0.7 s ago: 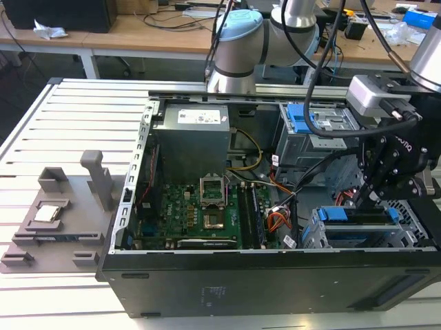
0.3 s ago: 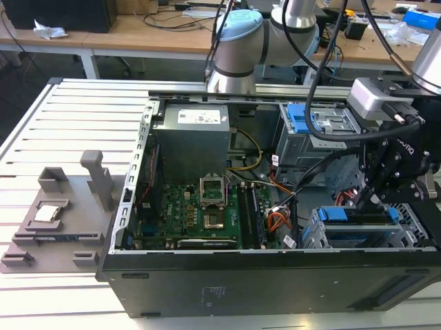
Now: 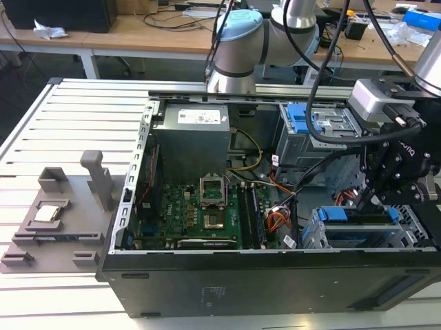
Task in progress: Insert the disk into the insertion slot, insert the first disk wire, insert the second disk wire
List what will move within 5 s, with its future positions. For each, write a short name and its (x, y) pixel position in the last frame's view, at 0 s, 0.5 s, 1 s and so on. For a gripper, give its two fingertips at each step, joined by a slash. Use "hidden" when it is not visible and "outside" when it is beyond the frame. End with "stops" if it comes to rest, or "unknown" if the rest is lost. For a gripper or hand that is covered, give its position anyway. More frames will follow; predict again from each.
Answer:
gripper: (366, 205)/(368, 207) (365, 203)/(366, 206) (365, 203)/(366, 206) (366, 202)/(367, 205) (365, 204)/(366, 207) (364, 209)/(365, 211) (364, 209)/(365, 212) (364, 206)/(367, 212) (370, 196)/(373, 202) (373, 193)/(373, 193) (368, 184)/(368, 184)

